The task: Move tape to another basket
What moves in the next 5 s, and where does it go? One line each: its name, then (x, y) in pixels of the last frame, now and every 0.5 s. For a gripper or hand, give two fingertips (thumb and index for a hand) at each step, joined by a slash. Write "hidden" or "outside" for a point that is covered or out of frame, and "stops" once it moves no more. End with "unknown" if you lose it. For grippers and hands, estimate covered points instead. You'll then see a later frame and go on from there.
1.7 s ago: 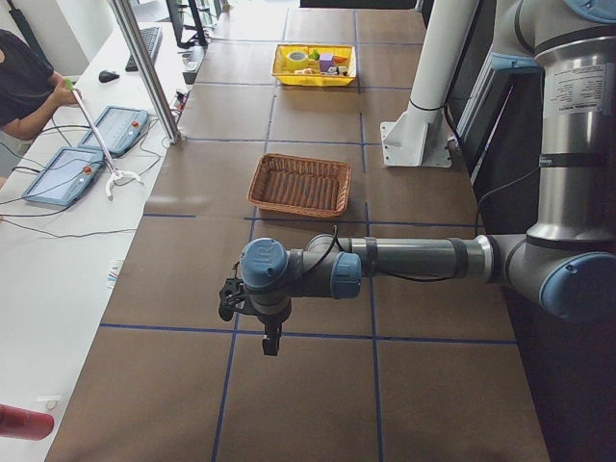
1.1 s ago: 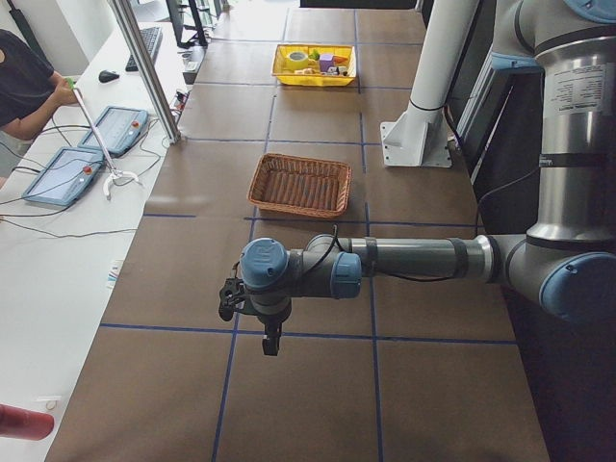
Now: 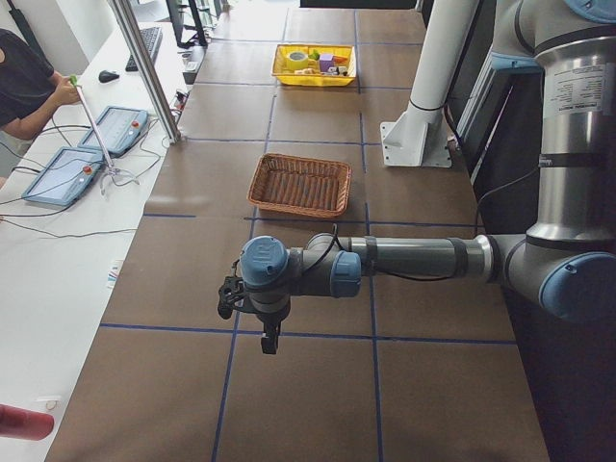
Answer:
robot's right gripper: (308, 7)/(309, 0) (305, 5)/outside (297, 4)/outside (290, 26)/(290, 19) (291, 48)/(291, 40) (294, 58)/(293, 50) (296, 61)/(295, 53) (297, 63)/(296, 54) stops

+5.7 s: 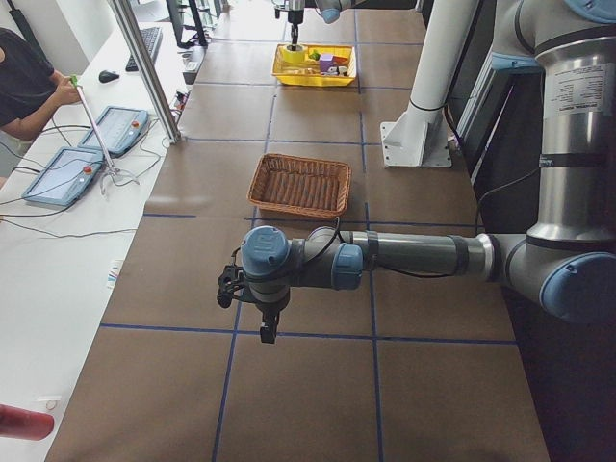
yellow tape roll: (294, 55) (288, 56) (291, 64) (296, 74) (301, 83) (312, 83) (325, 78) (338, 72) (351, 66) (356, 64) (359, 65)
robot's left gripper: (272, 335)/(278, 299) (276, 331)/(282, 296) (274, 301)/(278, 267) (279, 246)/(277, 215) (290, 203)/(284, 175) (303, 167)/(296, 140) (320, 130)/(310, 104) (336, 107)/(327, 81) (345, 89)/(335, 66) (355, 82)/(345, 60) (357, 76)/(346, 54)
robot's right gripper: (294, 53)/(294, 51) (289, 53)/(289, 52) (290, 72)/(291, 71) (296, 83)/(297, 83) (305, 89)/(307, 90) (317, 91)/(319, 93) (332, 86)/(334, 89) (350, 80)/(351, 84) (356, 76)/(357, 80) stops

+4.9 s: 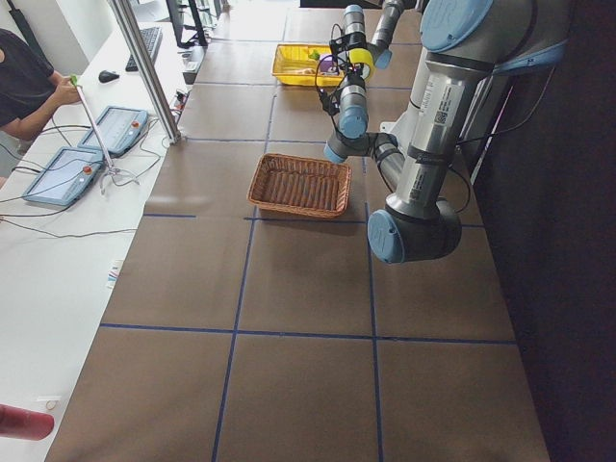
yellow tape roll: (359, 64) (362, 66) (363, 66) (363, 66) (363, 66) (364, 66) (355, 70) (345, 74) (335, 85) (325, 109) (315, 132)
robot's left gripper: (358, 76)/(347, 54) (355, 73)/(343, 51) (358, 71)/(346, 50) (362, 67)/(350, 48) (359, 61)/(353, 51) (357, 59)/(355, 54) (358, 58)/(355, 54) (344, 63)/(342, 58) (324, 74)/(321, 70) (308, 95)/(306, 89) (308, 121)/(306, 116)
robot's right gripper: (360, 76)/(361, 80) (364, 78)/(365, 82) (364, 79)/(365, 82) (364, 79)/(365, 83) (364, 79)/(365, 83) (363, 77)/(365, 85) (360, 69)/(364, 87) (359, 69)/(363, 86) (337, 62)/(341, 79) (303, 65)/(306, 72) (288, 62)/(290, 60)

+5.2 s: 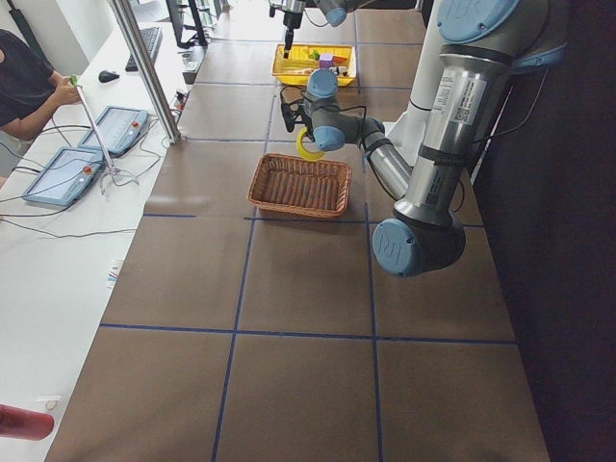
yellow tape roll: (311, 143) (308, 162) (304, 181) (301, 186) (297, 190) stops
hand on the right: outside outside outside outside outside outside outside (67, 81)/(73, 83) (67, 80)/(74, 82) (76, 73)/(82, 73) (86, 65)/(91, 62)
robot's left gripper: (310, 136)/(308, 131) (312, 161)/(311, 157) (304, 176)/(304, 172) (298, 183)/(298, 179) (295, 190)/(296, 177) (288, 183)/(293, 166) (277, 204)/(284, 184) (270, 256)/(279, 230) (263, 314)/(273, 282) (263, 323)/(272, 291) (260, 326)/(270, 293)
robot's right gripper: (286, 60)/(286, 53) (287, 46)/(284, 37) (292, 31)/(288, 22) (294, 28)/(290, 20) (296, 26)/(292, 19) (300, 20)/(296, 12) (311, 11)/(308, 3) (318, 11)/(317, 3) (319, 9)/(319, 4) (312, 5)/(313, 0) (305, 3)/outside

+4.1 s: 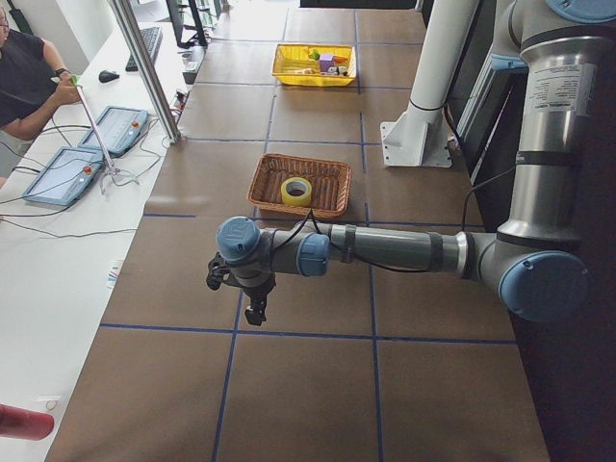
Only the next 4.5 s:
hand on the right: (67, 80)/(74, 82) (78, 71)/(83, 71) (88, 63)/(93, 60) stops
robot's left gripper: (263, 318)/(272, 286) (263, 323)/(272, 291) (259, 328)/(269, 295) (254, 341)/(264, 306) (255, 347)/(265, 311) stops
robot's right gripper: (318, 8)/(319, 4) (310, 4)/outside stops

